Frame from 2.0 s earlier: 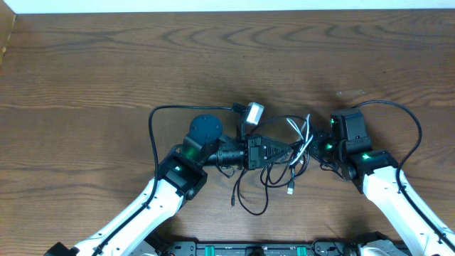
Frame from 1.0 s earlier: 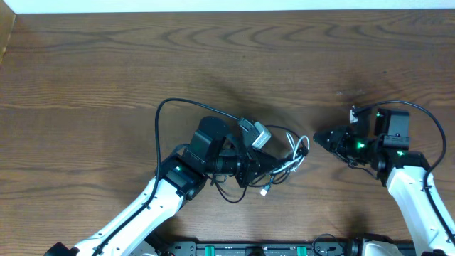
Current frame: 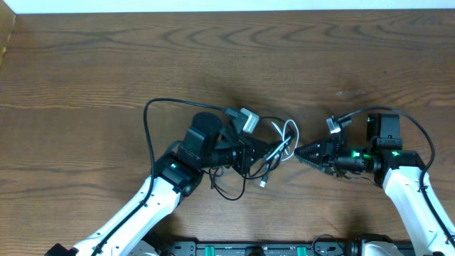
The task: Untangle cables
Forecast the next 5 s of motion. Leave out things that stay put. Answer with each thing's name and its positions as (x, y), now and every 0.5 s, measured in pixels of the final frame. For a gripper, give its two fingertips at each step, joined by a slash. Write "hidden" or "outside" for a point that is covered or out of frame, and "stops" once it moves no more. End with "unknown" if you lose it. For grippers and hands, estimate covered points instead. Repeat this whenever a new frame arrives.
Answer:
black cable: (255, 158) (257, 154) (258, 153) (262, 153) (263, 154) (262, 156) (260, 156) (260, 155) (254, 150) (231, 132) (227, 129)
white cable: (284, 142) (287, 137) (288, 136) (294, 137) (295, 137) (293, 139) (290, 140) (288, 138) (288, 135) (266, 131) (266, 132)
robot's left gripper: (270, 147)/(271, 148) (273, 144)/(274, 145) (275, 145)/(275, 145) (278, 146)/(279, 147) (279, 147)/(279, 148) (278, 148)/(278, 149) (277, 149)/(278, 149) (276, 148)/(277, 148) (276, 139)/(276, 139) (233, 100)/(234, 100) (216, 93)/(217, 93)
robot's right gripper: (296, 152)/(299, 156) (297, 151)/(302, 161) (294, 146)/(298, 157) (291, 149)/(295, 158) (292, 147)/(294, 152) (290, 146)/(293, 154) (288, 145)/(292, 156) (288, 144)/(291, 151) (288, 154)/(288, 154) (297, 173)/(297, 173) (325, 177)/(325, 177)

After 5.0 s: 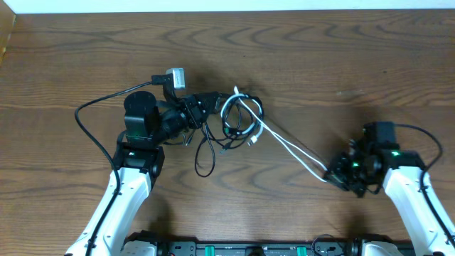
black cable: (227, 129) (255, 151) (261, 155) (261, 155) (261, 155) (257, 151) (240, 128) (238, 134) stops
white cable: (266, 132) (304, 167) (311, 174) (311, 174) (311, 174) (296, 176) (272, 147) (279, 151) (282, 153) (282, 153) (277, 151)
robot's left gripper: (216, 93)/(217, 93) (215, 104)/(216, 104) (238, 146)/(258, 149) (236, 153)/(265, 164) (248, 150)/(277, 164) (256, 153)/(257, 153) (237, 132)/(238, 132) (240, 134)/(251, 136) (228, 140)/(258, 148) (219, 135)/(246, 140) (226, 144)/(252, 153)
robot's right gripper: (325, 177)/(325, 177) (355, 179)/(355, 179) (350, 174)/(353, 178) (350, 174)/(354, 179) (349, 175)/(354, 180) (348, 178)/(353, 183) (342, 172)/(348, 179) (317, 156)/(323, 160) (313, 160)/(319, 163) stops

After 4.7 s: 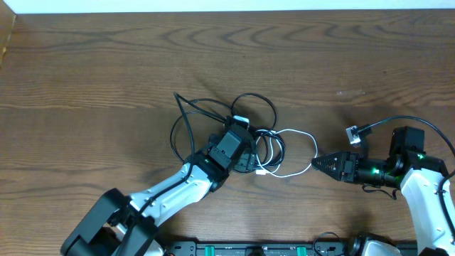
black cable: (237, 136) (234, 136) (231, 136) (232, 142) (236, 149) (235, 147) (229, 145) (234, 144) (241, 152) (249, 160) (250, 160)
white cable: (282, 153) (274, 149) (266, 146) (267, 143) (273, 143) (273, 142) (268, 138) (259, 137) (264, 142) (269, 147) (268, 147)
robot's left gripper: (226, 141)/(253, 149) (233, 142)/(247, 147) (235, 139)/(236, 139) (243, 135)/(244, 135) (223, 136)/(250, 148) (225, 131)/(246, 147) (235, 134)/(235, 135) (235, 130)/(236, 130) (237, 134)/(239, 134) (247, 141)/(248, 142) (249, 144)/(251, 144)
robot's right gripper: (313, 161)/(321, 164) (313, 161)/(321, 164) (313, 162)/(321, 165) (295, 165)/(300, 165) (288, 160)/(298, 163) (289, 160)/(301, 164) (290, 159)/(303, 164) (286, 153)/(298, 157) (271, 158)/(277, 158) (284, 157)/(290, 157) (289, 160)/(294, 160)

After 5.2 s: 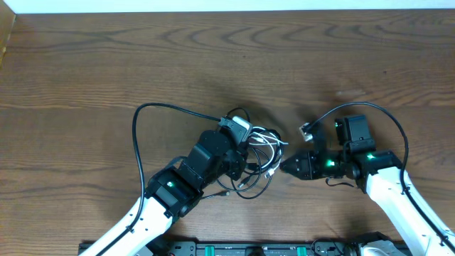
white cable: (267, 146) (265, 147) (265, 148) (268, 144) (265, 149) (270, 153) (271, 155) (273, 157) (283, 157) (288, 152) (273, 150)
robot's left gripper: (247, 142)/(248, 142) (249, 143)/(250, 144) (252, 144)/(253, 145) (256, 140)/(257, 140) (251, 146)/(253, 147) (260, 151)/(261, 152) (261, 151)/(262, 152) (262, 153)/(263, 154) (261, 153)/(262, 154) (261, 154)/(262, 154) (254, 152)/(255, 152)
robot's right gripper: (282, 165)/(286, 165) (267, 156)/(274, 153) (269, 158)/(272, 157) (282, 162)/(282, 162) (281, 158)/(289, 157) (274, 158)/(280, 155) (270, 162)/(282, 155) (275, 160)/(275, 160) (305, 148)/(305, 148) (355, 134)/(355, 134) (386, 150)/(390, 155)

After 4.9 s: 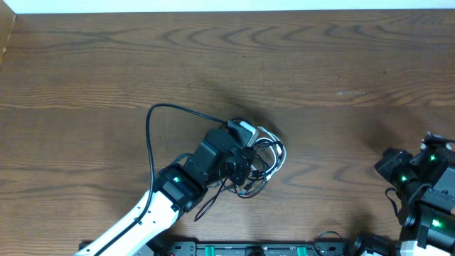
black cable: (247, 166) (250, 166) (261, 178) (260, 176) (259, 174) (259, 173) (259, 172) (261, 168) (264, 164) (264, 156) (270, 157)
white cable: (271, 151) (280, 149) (288, 177) (287, 177) (287, 177) (286, 177) (286, 175) (290, 167) (294, 158) (294, 146) (300, 142)
robot's left gripper: (254, 152)/(256, 153) (260, 152)/(261, 153) (266, 173)/(267, 174) (266, 172)/(267, 174) (265, 171)/(266, 172) (265, 171)/(266, 172) (265, 171)/(266, 172) (265, 169)/(265, 172) (262, 156)/(268, 185) stops
robot's right gripper: (389, 151)/(389, 151) (334, 149)/(350, 152) (321, 152)/(332, 154) (303, 160)/(308, 164) (293, 159)/(298, 162) (292, 158)/(292, 158) (287, 160)/(291, 162) (281, 154)/(281, 154) (281, 143)/(281, 143) (291, 137)/(291, 137) (298, 129)/(298, 129)

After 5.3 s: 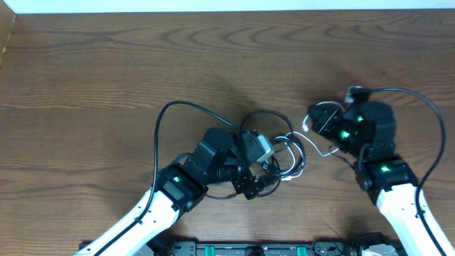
black cable: (270, 157) (270, 157) (269, 157) (262, 157) (247, 146) (252, 145) (258, 147) stops
white cable: (304, 143) (295, 146) (293, 147) (288, 146) (277, 140) (280, 145) (290, 145) (294, 144) (288, 145) (286, 146) (284, 147)
robot's left gripper: (262, 148)/(279, 179) (240, 143)/(269, 156) (222, 136)/(254, 137) (221, 135)/(252, 136) (222, 140)/(254, 141) (246, 139)/(267, 147) (253, 141)/(254, 141) (264, 143)/(265, 144) (258, 141)/(259, 142) (251, 140)/(252, 140) (256, 144)/(257, 144)
robot's right gripper: (314, 106)/(314, 106) (322, 126)/(344, 143) (298, 154)/(317, 158) (293, 156)/(296, 157) (284, 141)/(284, 141) (281, 158)/(281, 158) (297, 156)/(297, 156) (317, 162)/(323, 164) (293, 170)/(296, 169) (290, 155)/(294, 153) (287, 153)/(291, 151)

